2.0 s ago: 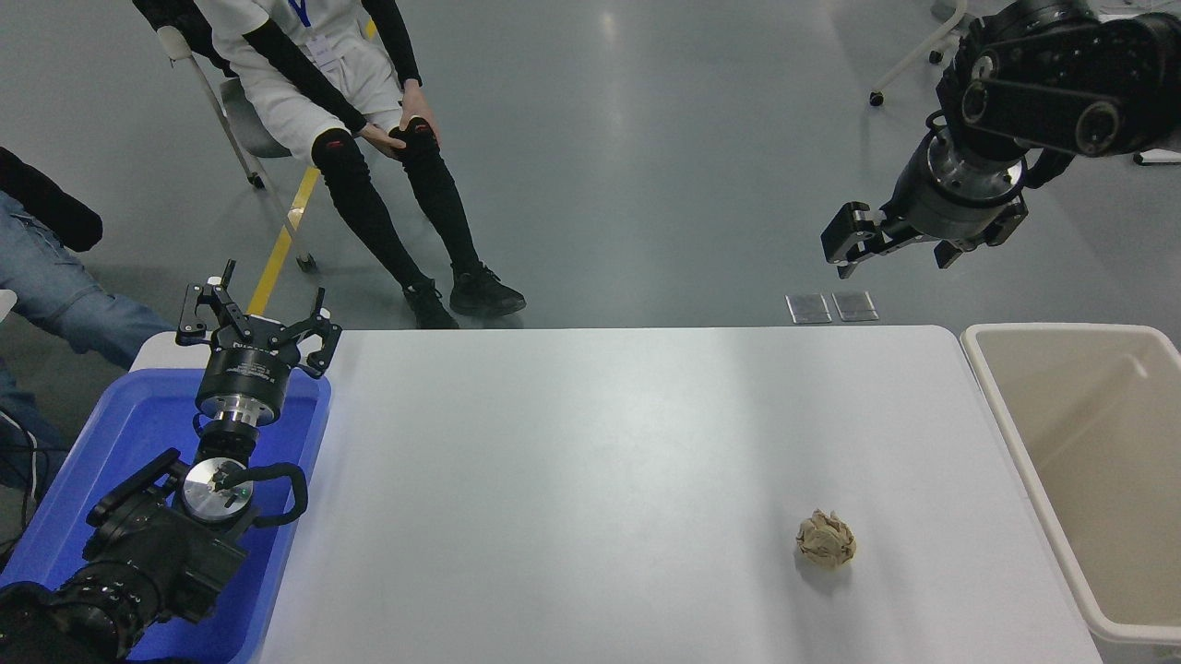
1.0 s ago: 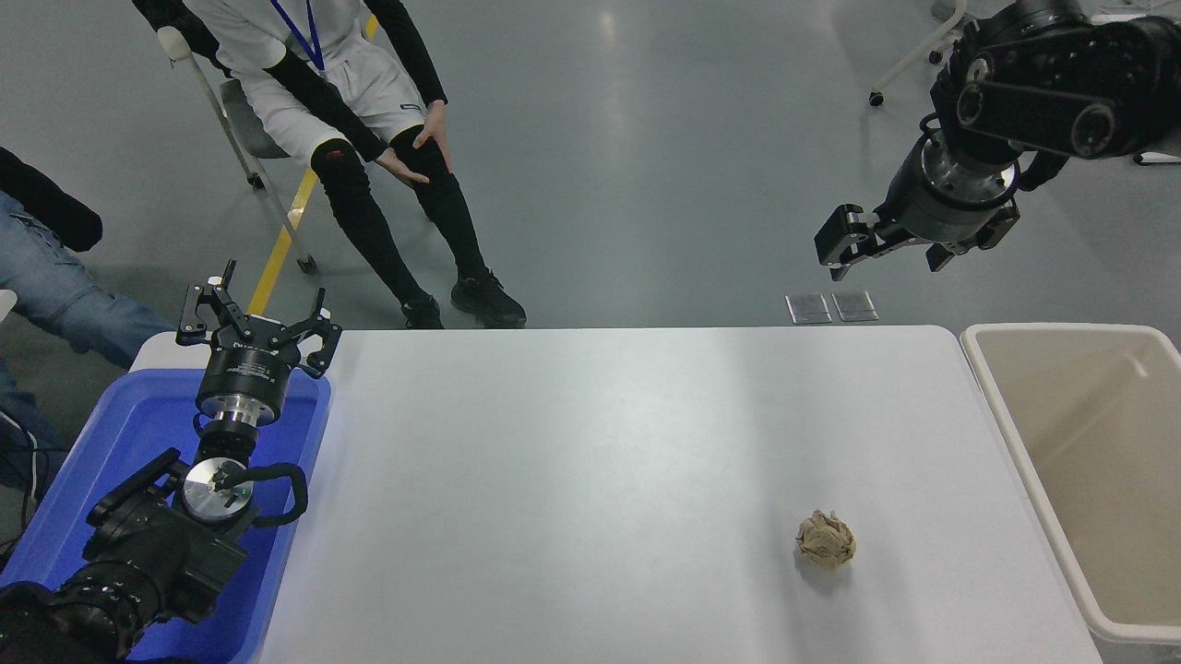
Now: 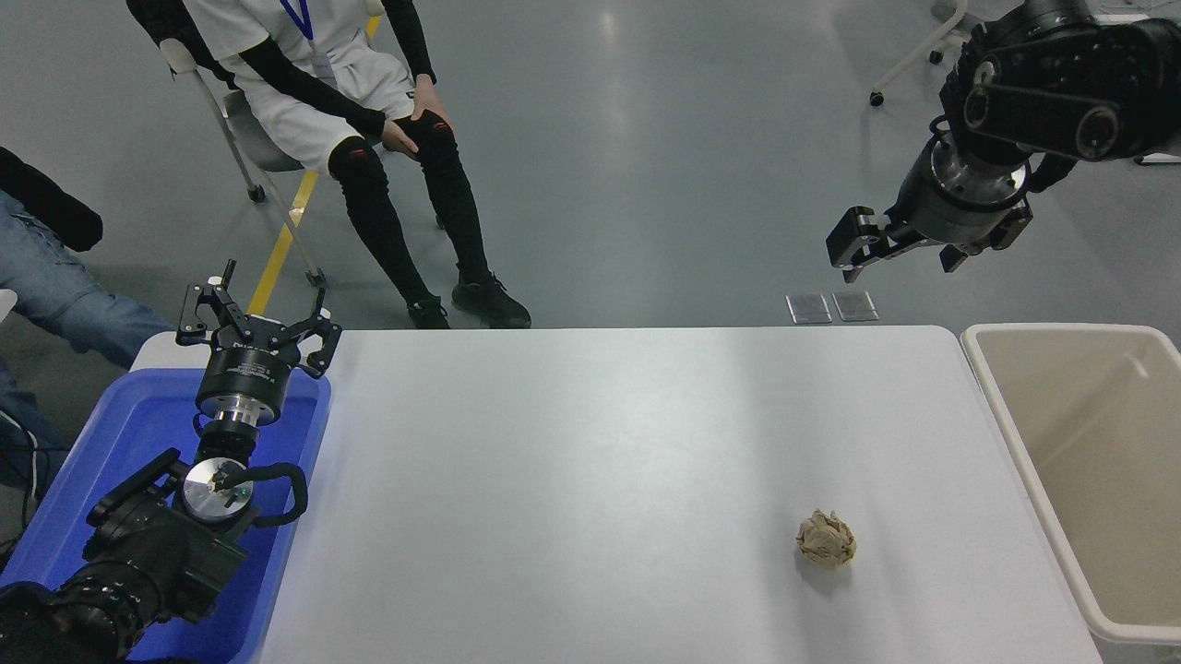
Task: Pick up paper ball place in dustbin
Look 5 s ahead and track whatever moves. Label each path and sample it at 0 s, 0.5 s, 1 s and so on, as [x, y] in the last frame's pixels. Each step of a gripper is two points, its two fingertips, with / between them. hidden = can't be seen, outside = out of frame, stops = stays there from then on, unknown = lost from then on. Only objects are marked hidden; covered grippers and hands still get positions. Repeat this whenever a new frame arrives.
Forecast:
crumpled brown paper ball: [825, 540] [825, 540] [825, 540] [825, 540] [825, 540] [825, 540] [825, 540] [828, 541] [836, 542] [843, 546] [854, 559]
robot's right gripper: [855, 270]/[947, 262] [869, 326]/[958, 318] [861, 434]/[945, 426] [855, 491]/[935, 483] [840, 509]/[917, 503] [792, 519]/[866, 518] [790, 532]/[862, 529] [797, 537]/[868, 530] [809, 541]/[880, 533] [843, 552]/[843, 552] [853, 557]/[853, 557]

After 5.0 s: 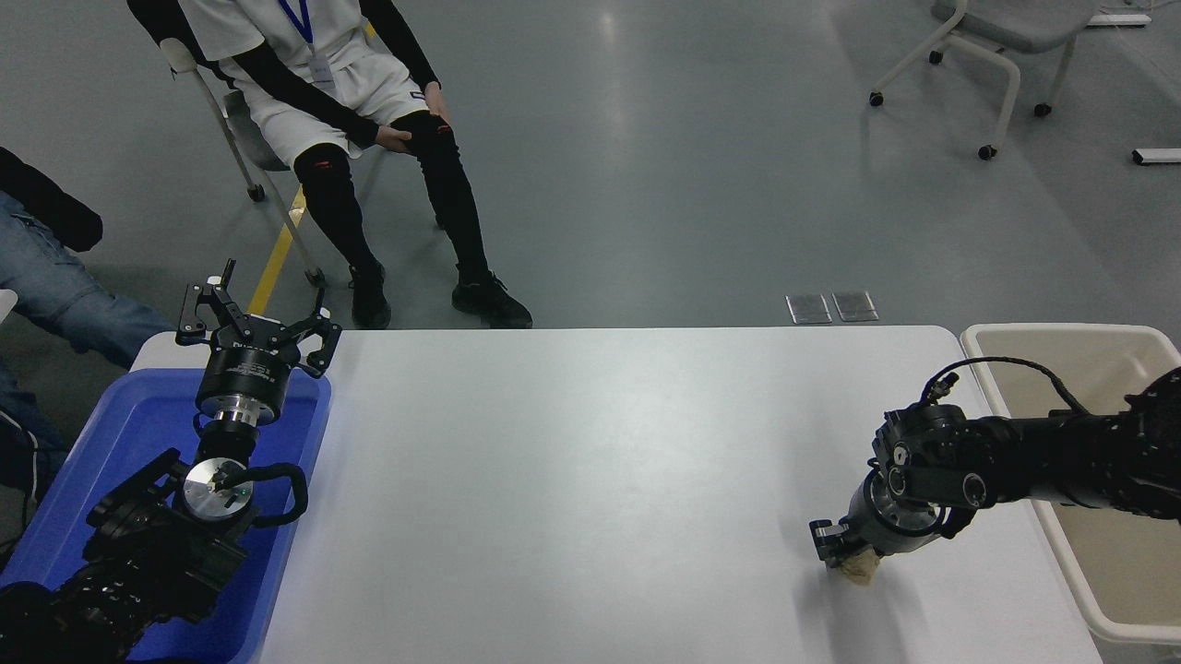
crumpled brown paper ball: [854, 559] [895, 532] [944, 464] [995, 369] [1038, 322] [1123, 334] [1177, 347] hidden hidden [1169, 460] [1166, 462]
robot's right gripper: [854, 556]/[854, 556] [887, 536]/[887, 536] [932, 466]/[932, 466] [988, 351]/[988, 351] [1019, 312]/[1019, 312] [1137, 327]/[1137, 327] outside outside outside outside outside

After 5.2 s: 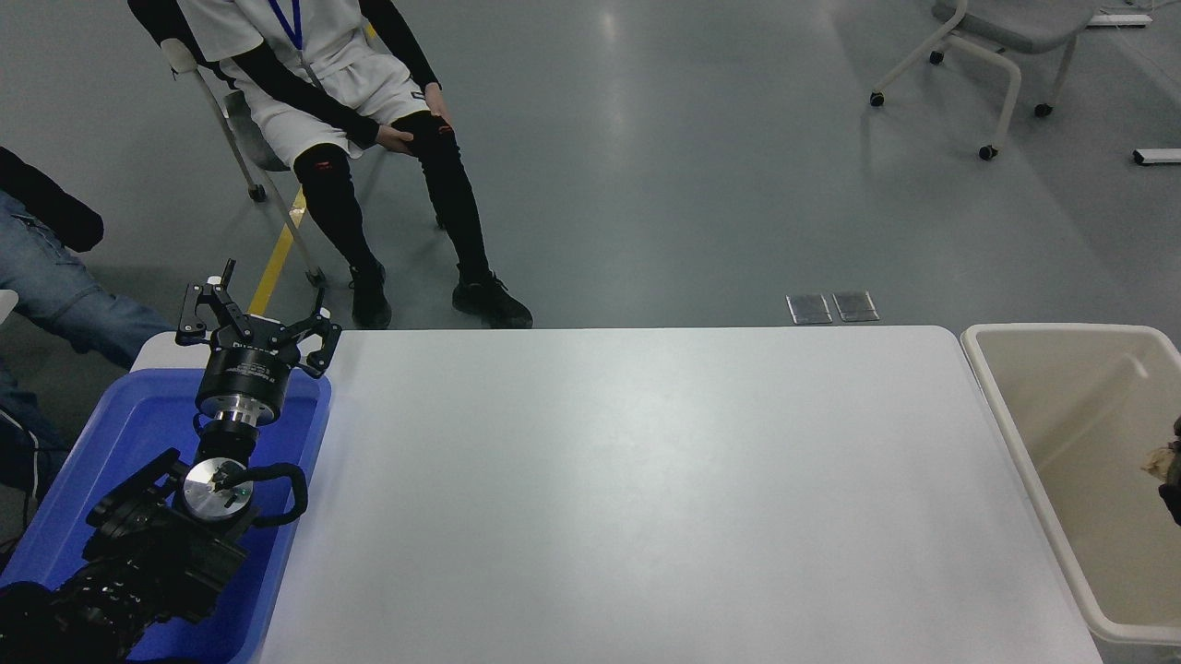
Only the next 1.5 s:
crumpled brown paper ball: [1164, 463] [1099, 496] hidden hidden
robot's right gripper: outside outside [1179, 401]/outside [1091, 319]/[1070, 391]

